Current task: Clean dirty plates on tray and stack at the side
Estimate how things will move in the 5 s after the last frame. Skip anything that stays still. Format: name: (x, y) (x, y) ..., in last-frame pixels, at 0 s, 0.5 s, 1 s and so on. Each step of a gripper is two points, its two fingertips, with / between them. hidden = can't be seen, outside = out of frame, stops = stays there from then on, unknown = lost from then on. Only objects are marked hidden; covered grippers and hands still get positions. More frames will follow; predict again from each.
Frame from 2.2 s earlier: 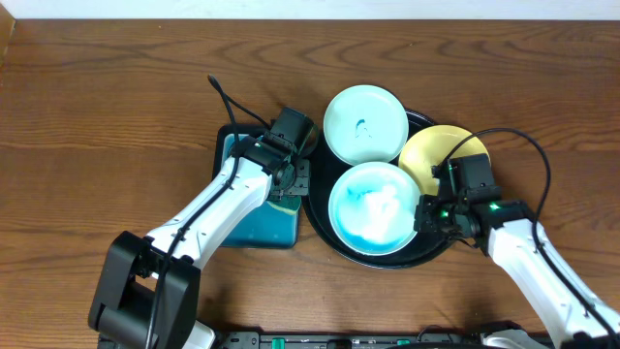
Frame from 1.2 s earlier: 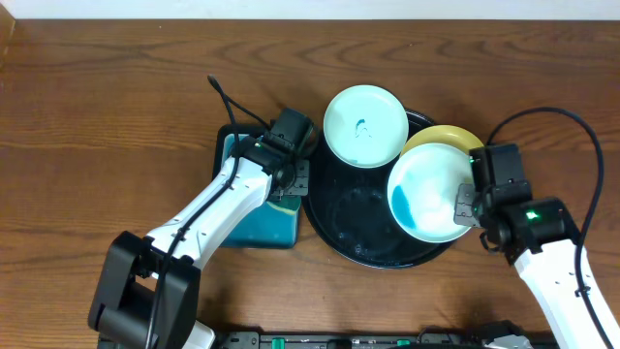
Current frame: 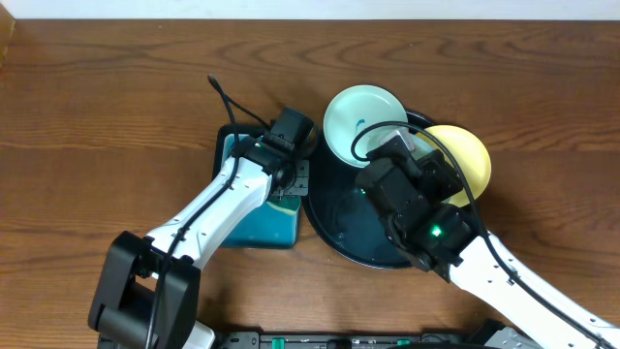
pale green plate: (414, 171) (414, 170) (439, 153) (523, 158) (543, 179) stops
yellow plate: (445, 167) (445, 167) (445, 167) (445, 167) (445, 167) (445, 167) (434, 176) (421, 187) (408, 198) (394, 203) (380, 207)
green and yellow sponge: (287, 192) (287, 192) (289, 192) (290, 192) (291, 192) (291, 192) (291, 192) (292, 192) (294, 192) (314, 194) (335, 196)
robot's left gripper: (286, 182)/(289, 182) (286, 182)/(289, 182) (288, 182)/(290, 182) (291, 183)/(293, 183) (291, 182)/(294, 182) (291, 182)/(294, 182) (291, 182)/(294, 182) (291, 182)/(294, 182) (294, 182)/(296, 182) (321, 183)/(324, 184) (373, 199)/(375, 200)
robot's right gripper: (438, 154)/(438, 154) (440, 152)/(440, 152) (458, 162)/(458, 162) (561, 191)/(561, 191) (573, 214)/(575, 219) (517, 152)/(537, 172) (482, 164)/(499, 172) (485, 177)/(485, 177) (450, 201)/(450, 201) (418, 211)/(418, 211) (409, 214)/(409, 214)

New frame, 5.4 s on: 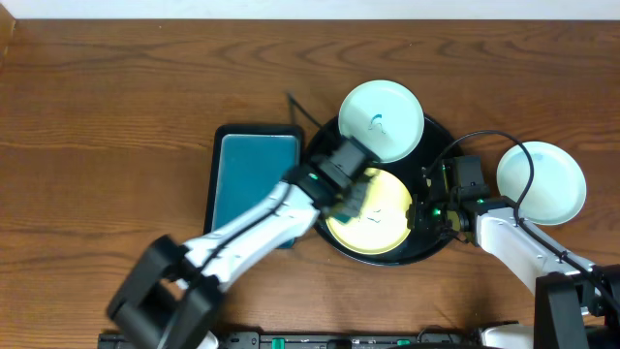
green and yellow sponge: (352, 198) (309, 190) (266, 182) (255, 179) (252, 171) (252, 173) (256, 182) (256, 181) (255, 171) (260, 174) (259, 178)
robot's left gripper: (348, 192)/(350, 193) (248, 155)/(251, 155) (250, 174)/(252, 173) (251, 176)/(254, 175) (248, 171)/(251, 171) (248, 169)/(251, 168) (254, 181)/(257, 181) (253, 180)/(256, 180) (252, 164)/(254, 163) (256, 175)/(258, 175) (256, 177)/(258, 177)

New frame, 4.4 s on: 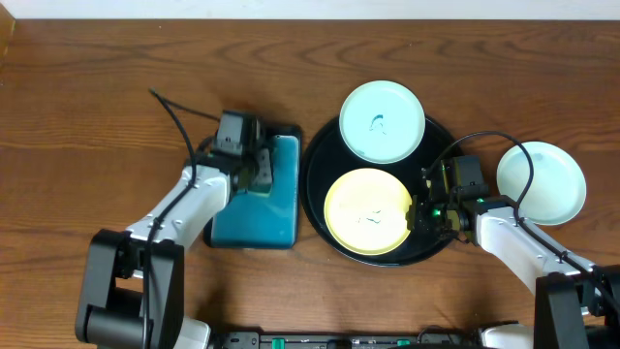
green and yellow sponge: (260, 173) (260, 181) (255, 165) (249, 155) (246, 164) (246, 166) (248, 158) (249, 148) stops
robot's left gripper: (256, 166)/(258, 166) (256, 177)/(258, 177) (250, 159)/(253, 158) (245, 151)/(247, 151) (241, 163)/(242, 162) (240, 164)/(241, 163) (243, 154)/(244, 153) (245, 145)/(245, 145) stops

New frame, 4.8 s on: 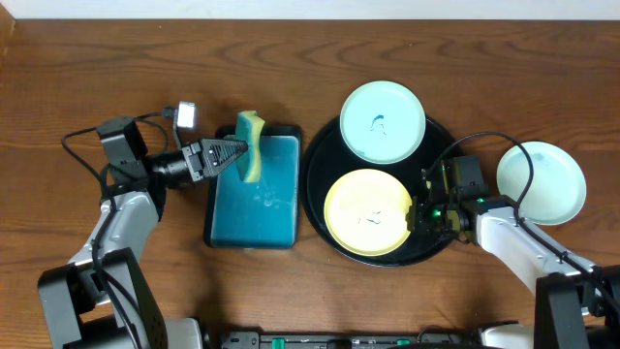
green and yellow sponge: (249, 146) (249, 146) (249, 145) (249, 145) (249, 145) (249, 147) (250, 151) (251, 157) (259, 161) (291, 155) (342, 177)
robot's left gripper: (245, 143)/(245, 143) (245, 142)/(245, 143) (244, 142)/(245, 143) (244, 142)/(245, 143) (244, 142)/(245, 142) (242, 137)/(242, 137) (245, 151)/(246, 149) (246, 163)/(247, 160) (247, 166)/(248, 164) (297, 159)/(298, 157) (345, 176)/(348, 176)

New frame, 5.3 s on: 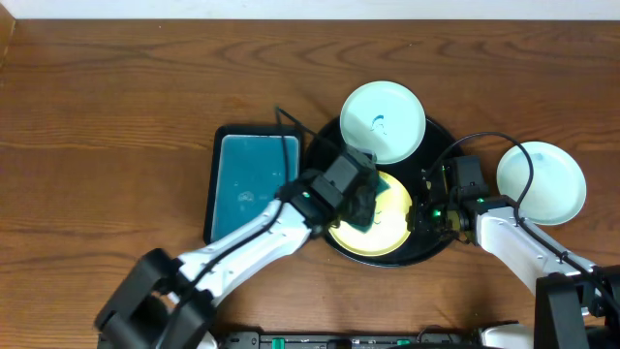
yellow plate: (369, 212) (368, 212) (370, 214) (368, 213) (366, 212) (365, 211) (371, 207) (377, 203) (416, 182) (431, 177) (423, 168)
green and yellow sponge: (366, 204) (367, 210) (380, 221) (366, 208) (343, 196) (324, 200) (296, 200) (268, 200) (263, 200) stops
robot's left gripper: (364, 199)/(367, 200) (365, 203)/(367, 204) (383, 220)/(386, 221) (376, 216)/(379, 217) (340, 195)/(343, 195) (318, 187)/(321, 187) (260, 182)/(263, 181) (259, 194)/(261, 194) stops
robot's right gripper: (409, 219)/(409, 219) (409, 219)/(409, 219) (409, 219)/(409, 219) (409, 220)/(409, 220) (408, 220)/(408, 220) (406, 219)/(408, 219) (407, 219)/(407, 219) (417, 208)/(417, 208) (463, 180)/(463, 180) (473, 172)/(473, 172) (451, 158)/(451, 158)

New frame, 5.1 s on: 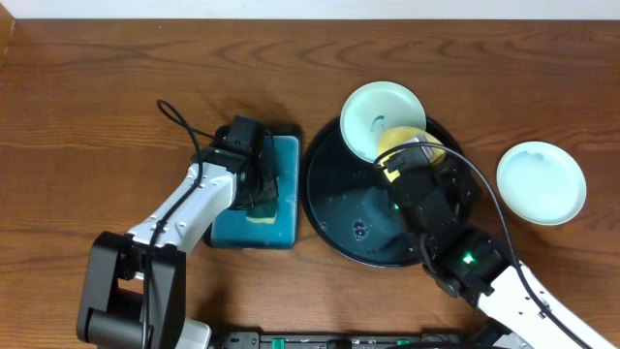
yellow plate: (420, 166) (427, 154) (431, 152) (432, 152) (432, 152) (434, 164) (444, 172) (479, 175) (537, 179) (555, 181) (547, 182)
robot's right gripper: (450, 153)/(450, 153) (449, 138)/(449, 138) (451, 139)/(451, 139) (452, 139)/(452, 139) (452, 139)/(452, 139) (468, 155)/(468, 155) (487, 184)/(487, 184) (511, 191)/(511, 191) (570, 210)/(570, 210) (598, 226)/(598, 226) (575, 204)/(583, 220)

